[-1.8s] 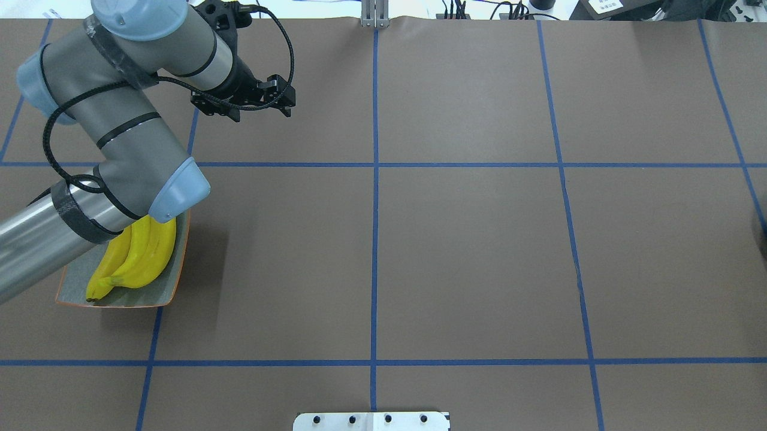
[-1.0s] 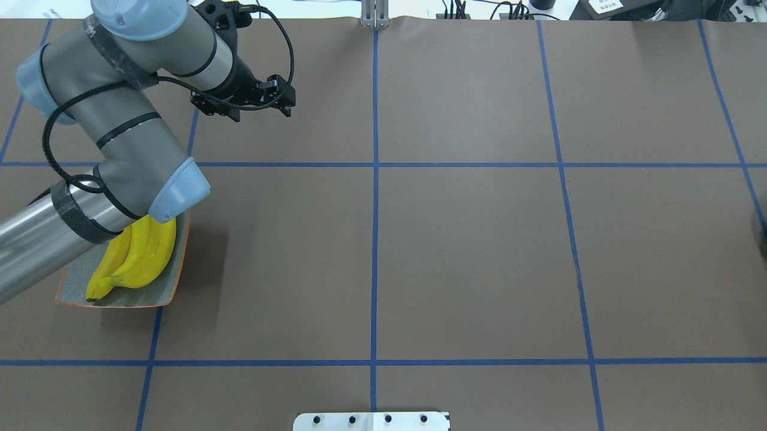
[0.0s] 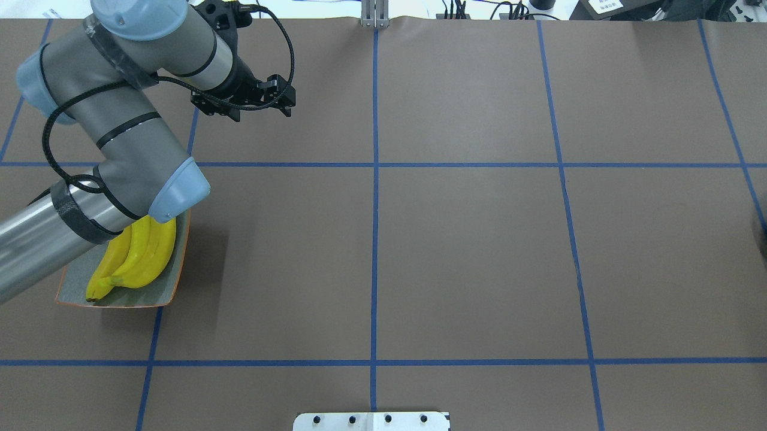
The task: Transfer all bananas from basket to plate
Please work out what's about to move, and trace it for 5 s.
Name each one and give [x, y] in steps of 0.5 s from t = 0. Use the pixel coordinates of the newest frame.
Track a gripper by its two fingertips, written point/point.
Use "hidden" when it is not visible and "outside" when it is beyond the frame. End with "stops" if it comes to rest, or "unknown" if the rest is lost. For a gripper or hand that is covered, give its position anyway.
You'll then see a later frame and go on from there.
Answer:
robot's left gripper: [241, 117]/[287, 113] [241, 117]/[288, 113] [240, 117]/[287, 113] [239, 119]/[285, 115] [237, 121]/[283, 117] [237, 122]/[283, 118] [235, 124]/[280, 120] [228, 128]/[274, 124] stops

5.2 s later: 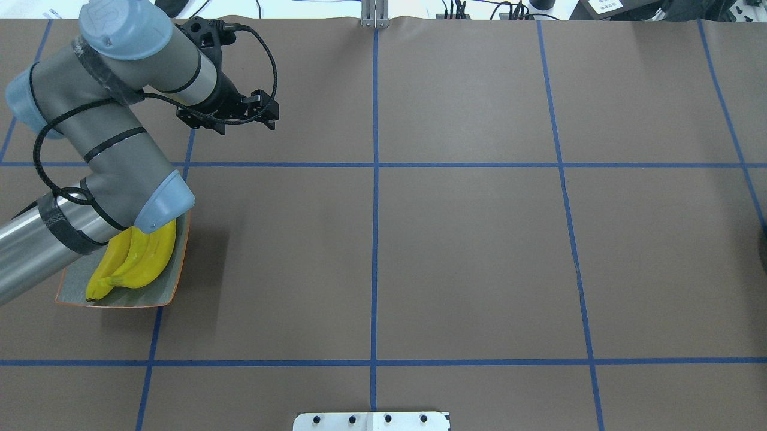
yellow banana: hidden hidden hidden hidden hidden hidden hidden hidden [757, 73] [744, 54] [712, 42]
robot's left gripper: [226, 130]/[272, 126] [226, 130]/[271, 126] [226, 130]/[271, 126] [226, 130]/[271, 126] [226, 131]/[271, 126] [226, 131]/[271, 127] [226, 131]/[271, 127] [226, 131]/[271, 127] [228, 132]/[273, 126] [233, 131]/[278, 124] [243, 132]/[287, 122]

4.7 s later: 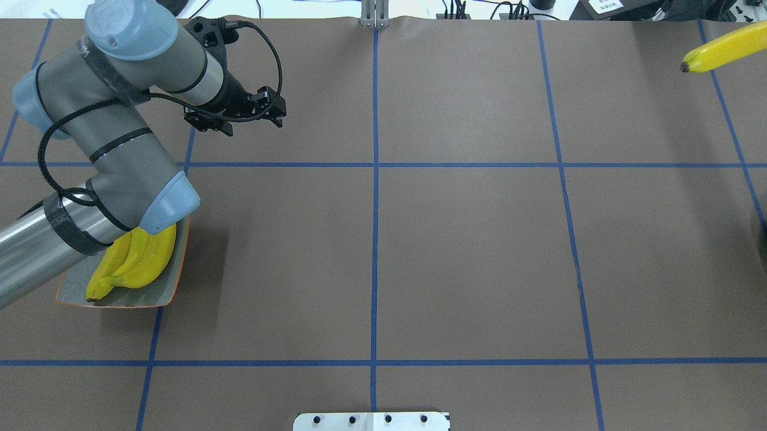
yellow banana: [737, 44] [698, 40] [659, 37] [625, 49] [593, 65] [562, 80] [538, 93] [526, 102] [513, 115] [497, 132] [480, 150]
robot's left gripper: [234, 131]/[279, 124] [252, 134]/[296, 120] [284, 138]/[325, 116] [328, 141]/[368, 112] [366, 136]/[408, 105] [397, 140]/[442, 108] [426, 148]/[475, 116] [413, 145]/[462, 117] [399, 128]/[446, 100] [401, 136]/[449, 110] [405, 146]/[453, 124]
robot's right gripper: outside outside/[765, 11] outside/[710, 13] [670, 9]/[674, 23] [633, 28]/[637, 42] [598, 46]/[605, 60] [575, 58]/[583, 71] [559, 69]/[567, 83] [545, 84]/[554, 96] [532, 96]/[542, 108] [517, 111]/[528, 123]

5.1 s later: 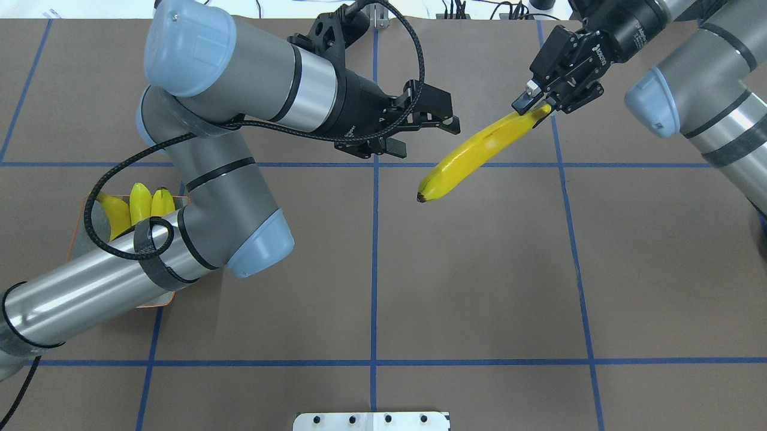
yellow banana: [477, 152] [475, 153] [474, 150] [476, 155] [483, 157] [489, 152] [480, 151] [394, 144] [303, 136] [208, 134] [105, 164]
robot's left gripper: [407, 150]/[456, 129] [420, 176]/[469, 158] [428, 180]/[478, 162] [436, 183]/[483, 166] [459, 185]/[486, 171] [464, 184]/[485, 171] [458, 183]/[479, 170] [399, 153]/[417, 140] [303, 125]/[320, 111] [187, 168]/[204, 154] [79, 201]/[97, 185]
robot's right gripper: [515, 113]/[526, 124] [513, 115]/[523, 126] [513, 115]/[523, 127] [513, 116]/[523, 127] [513, 115]/[523, 126] [514, 99]/[537, 128] [524, 86]/[547, 119] [570, 50]/[598, 72] [603, 39]/[642, 44] [626, 50]/[670, 52] [641, 62]/[686, 66]

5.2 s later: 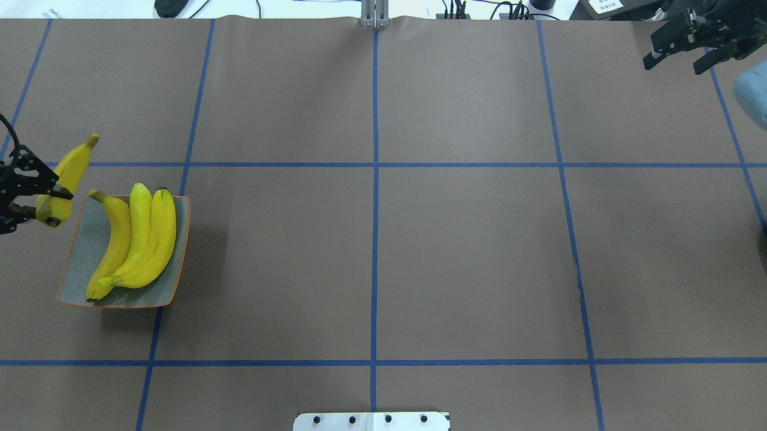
yellow banana: [67, 180] [63, 188] [64, 197] [74, 211] [82, 221] [87, 222] [98, 233] stops
robot's left gripper: [54, 213]/[70, 195] [49, 222]/[62, 203] [53, 227]/[67, 209] [66, 242]/[80, 224] [74, 250]/[88, 232] [77, 251]/[92, 233] [67, 260]/[97, 222] [66, 248]/[101, 207] [6, 195]/[58, 170] outside outside
robot's right gripper: [646, 66]/[693, 70] [647, 70]/[693, 76] [645, 73]/[692, 78] [645, 73]/[691, 78] [645, 73]/[692, 79] [645, 74]/[692, 79] [646, 75]/[692, 80] [657, 79]/[704, 84] [723, 101]/outside outside outside

